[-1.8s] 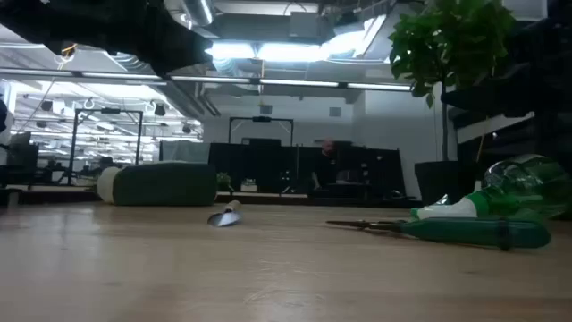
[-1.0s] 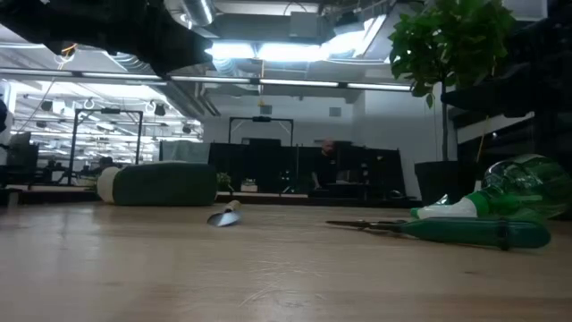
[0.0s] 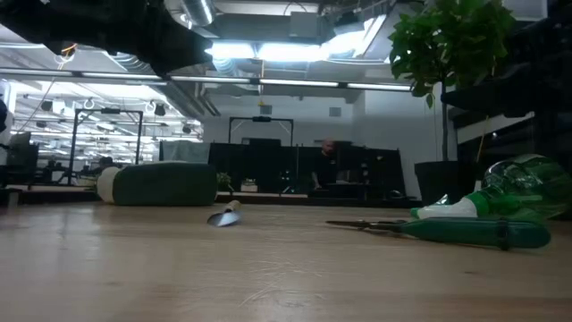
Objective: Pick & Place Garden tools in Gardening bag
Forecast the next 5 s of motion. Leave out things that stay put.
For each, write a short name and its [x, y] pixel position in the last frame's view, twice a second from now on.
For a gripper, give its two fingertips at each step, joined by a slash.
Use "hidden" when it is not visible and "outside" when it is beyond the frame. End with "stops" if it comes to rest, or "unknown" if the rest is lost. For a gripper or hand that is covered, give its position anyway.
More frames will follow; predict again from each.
beige and green gardening bag: [157, 183] [157, 183] [157, 183] [157, 183] [157, 183] [157, 183] [160, 183] [167, 183] [171, 183] [184, 183] [222, 179]
robot's left gripper: [214, 57]/[213, 46] [214, 57]/[213, 46] [214, 55]/[214, 43] [196, 80]/[205, 75] [176, 106]/[185, 102] [164, 157]/[172, 153] [168, 176]/[175, 167] [184, 176]/[188, 161] [193, 171]/[193, 169] [206, 169]/[206, 169] [239, 151]/[239, 151]

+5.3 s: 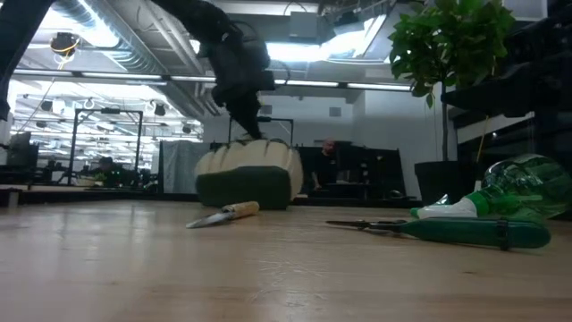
beige and green gardening bag: [248, 174] [264, 165] [274, 164] [279, 168] [287, 168] stops
robot's left gripper: [261, 139]/[261, 139] [273, 134]/[273, 134] [285, 128]/[285, 128] [292, 133]/[292, 133] [301, 135]/[300, 137] [303, 124]/[300, 132] [303, 113]/[299, 119] [301, 80]/[298, 76] [294, 74]/[292, 66] [288, 55]/[290, 42] [210, 55]/[214, 35]

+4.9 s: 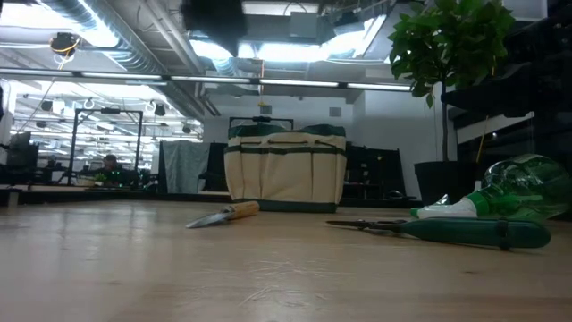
robot's left gripper: [233, 55]/[237, 37] [87, 22]/outside outside outside outside outside outside outside outside outside outside

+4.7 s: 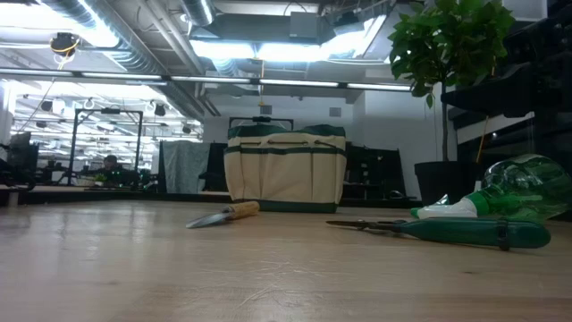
wooden-handled hand rake: hidden hidden hidden [266, 122] [352, 40] [345, 35] [333, 55] [326, 74] [318, 87] [307, 107] [295, 129]
robot's left gripper: outside outside [142, 160]/[142, 162] [275, 137]/[276, 138] [358, 42]/[361, 41] [349, 31]/[352, 30] [335, 62]/[338, 62] [324, 81]/[328, 82] [319, 89]/[322, 90] [310, 113]/[312, 114] [295, 133]/[297, 134]

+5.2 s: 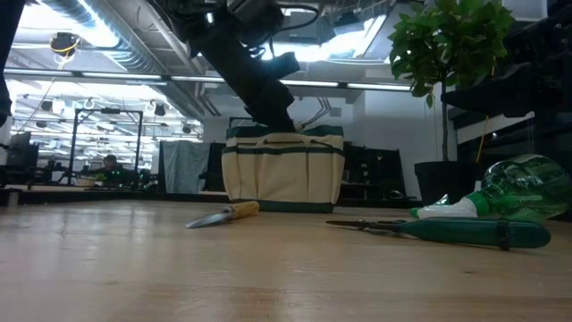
wooden-handled trowel: [224, 214] [224, 214] [224, 214] [224, 214] [224, 214] [224, 214] [224, 214] [221, 213] [217, 213] [223, 207] [275, 180]
robot's left gripper: [293, 134]/[295, 136] [293, 134]/[296, 136] [294, 132]/[297, 135] [314, 113]/[317, 115] [323, 96]/[327, 94] [271, 119]/[279, 111] [239, 160]/[256, 154] [228, 203]/[249, 201] [232, 218]/[249, 219] [237, 218]/[244, 219] [252, 217]/[257, 218]

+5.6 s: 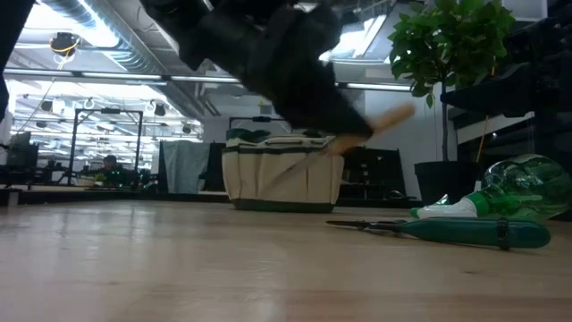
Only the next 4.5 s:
wooden-handled trowel: [338, 148] [393, 63] [399, 18] [379, 55] [349, 91] [346, 95] [349, 97] [348, 100] [341, 96] [342, 89]
robot's left gripper: [369, 134]/[371, 132] [413, 45]/[415, 41] [416, 1]/outside [388, 54]/[392, 51] [363, 84]/[366, 84] [359, 88]/[362, 87] [365, 85]/[368, 84] [363, 93]/[365, 92] [356, 79]/[359, 78] [358, 79]/[360, 78]

